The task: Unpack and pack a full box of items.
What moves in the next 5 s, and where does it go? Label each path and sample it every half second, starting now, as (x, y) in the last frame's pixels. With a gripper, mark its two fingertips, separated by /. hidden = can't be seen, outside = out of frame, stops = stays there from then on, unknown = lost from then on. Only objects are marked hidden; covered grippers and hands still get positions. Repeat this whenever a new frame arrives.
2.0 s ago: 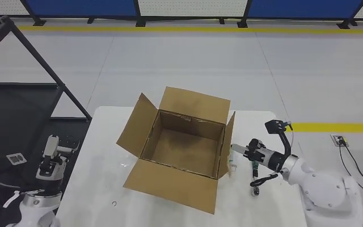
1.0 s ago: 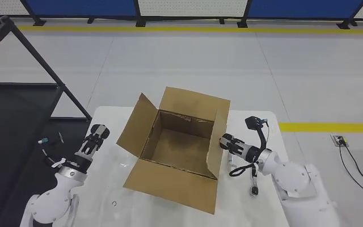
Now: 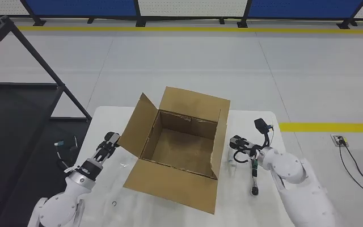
cardboard box: (181, 148) (176, 148) (172, 148) stops
robot's left gripper: (118, 133)/(118, 133) (102, 131)/(102, 131) (87, 131)/(87, 131) (82, 128)/(81, 127) (84, 131)/(74, 124) (84, 131)/(74, 124) (53, 149)/(41, 142) (46, 158)/(32, 151) stops
robot's right gripper: (230, 139)/(230, 139) (220, 132)/(220, 132) (214, 128)/(214, 129) (221, 126)/(222, 126) (239, 140)/(249, 144) (239, 140)/(253, 147) (243, 154)/(268, 146) (244, 157)/(273, 147) (244, 172)/(275, 160) (247, 172)/(268, 167) (249, 172)/(263, 170)

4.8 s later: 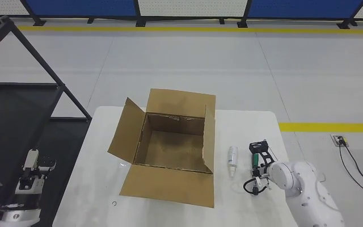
green-handled ratchet wrench: (255, 173) (255, 173) (254, 173) (254, 151) (247, 137) (234, 133) (219, 135) (203, 137) (188, 139) (173, 141) (174, 145)
robot's right gripper: (249, 173)/(264, 170) (247, 172)/(260, 170) (250, 173)/(255, 172) (254, 153)/(255, 153) (239, 132)/(241, 131) (237, 133)/(239, 132) (188, 116)/(190, 114) (155, 132)/(156, 130) (174, 140)/(174, 139) (176, 143)/(177, 141) (181, 147)/(182, 145)

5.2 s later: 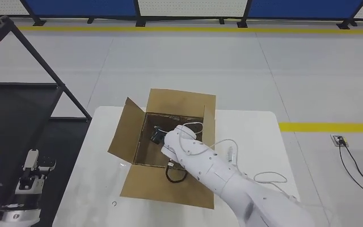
green-handled ratchet wrench: (175, 145) hidden hidden hidden (182, 152) stops
robot's left gripper: (46, 158)/(32, 151) (46, 158)/(32, 151) (46, 158)/(32, 151) (46, 158)/(32, 151) (46, 158)/(32, 151) (46, 158)/(32, 151) (46, 158)/(32, 151) (46, 158)/(32, 151) (48, 160)/(35, 152) (46, 164)/(32, 156) (41, 167)/(26, 160)
robot's right gripper: (181, 147)/(182, 146) (181, 152)/(184, 148) (173, 147)/(180, 136) (170, 131)/(179, 120) (183, 139)/(195, 126) (216, 137)/(245, 124) (232, 148)/(262, 135) (230, 154)/(258, 139) (225, 159)/(254, 150) (223, 161)/(250, 154) (232, 156)/(239, 155)

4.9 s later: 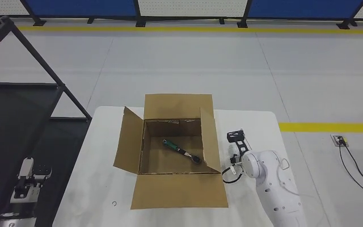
small white bottle: (234, 159) (233, 140) (199, 136) (173, 139) (167, 146) (169, 152) hidden hidden (168, 162) stops
robot's left gripper: (42, 166)/(27, 159) (39, 168)/(20, 163) (39, 166)/(10, 174) (45, 166)/(18, 175) (44, 165)/(17, 175) (39, 166)/(11, 175) (36, 167)/(6, 177) (39, 167)/(9, 178) (45, 168)/(18, 180) (73, 156)/(59, 159) (110, 150)/(113, 147)
robot's right gripper: (229, 159)/(241, 156) (228, 141)/(236, 139) (186, 142)/(194, 134) (179, 142)/(188, 134) (155, 149)/(161, 141) (164, 154)/(169, 148) (161, 160)/(171, 147) (143, 144)/(163, 126) (138, 145)/(178, 112) (168, 127)/(204, 112) (201, 132)/(223, 131)

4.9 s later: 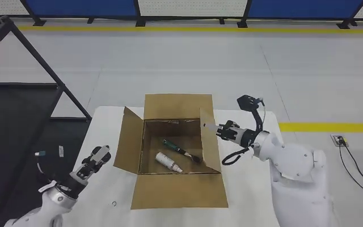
cardboard box: (176, 150) (178, 150) (179, 151) (179, 151) (179, 151) (177, 151) (170, 151) stops
green-handled ratchet wrench: (182, 152) (182, 152) (182, 152) (182, 152) (182, 152) (180, 152) (175, 152) stops
small white bottle: (168, 162) (168, 162) (168, 162) (168, 162) (168, 162) (166, 162) (161, 163) (153, 164) stops
robot's left gripper: (105, 150)/(106, 147) (130, 152)/(138, 151) (154, 157)/(167, 154) (155, 155)/(169, 149) (151, 152)/(163, 147) (111, 151)/(111, 150) (107, 166)/(108, 170) (81, 167)/(75, 168) (96, 189)/(92, 181) (101, 204)/(101, 196) (122, 205)/(119, 202)
robot's right gripper: (203, 126)/(226, 127) (186, 142)/(204, 138) (183, 142)/(202, 139) (183, 149)/(202, 145) (189, 140)/(207, 137) (205, 145)/(223, 147) (193, 153)/(211, 151) (193, 146)/(213, 144) (207, 110)/(222, 120) (209, 110)/(224, 121) (210, 98)/(218, 111)

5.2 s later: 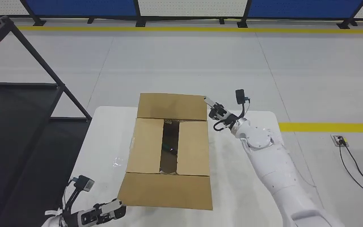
robot's left gripper: (124, 205)/(118, 203) (118, 192)/(101, 191) (121, 181)/(107, 181) (124, 170)/(110, 165) (135, 153)/(129, 139) (135, 149)/(130, 133) (135, 149)/(131, 131) (103, 143)/(76, 129) (77, 161)/(46, 147) (83, 165)/(74, 148) (86, 163)/(110, 158)
robot's right gripper: (205, 98)/(212, 111) (207, 92)/(207, 106) (205, 100)/(203, 109) (197, 116)/(201, 122) (198, 110)/(203, 128) (196, 119)/(200, 138) (198, 115)/(199, 135) (196, 123)/(199, 141) (192, 128)/(197, 142) (192, 129)/(196, 143) (193, 130)/(197, 145)

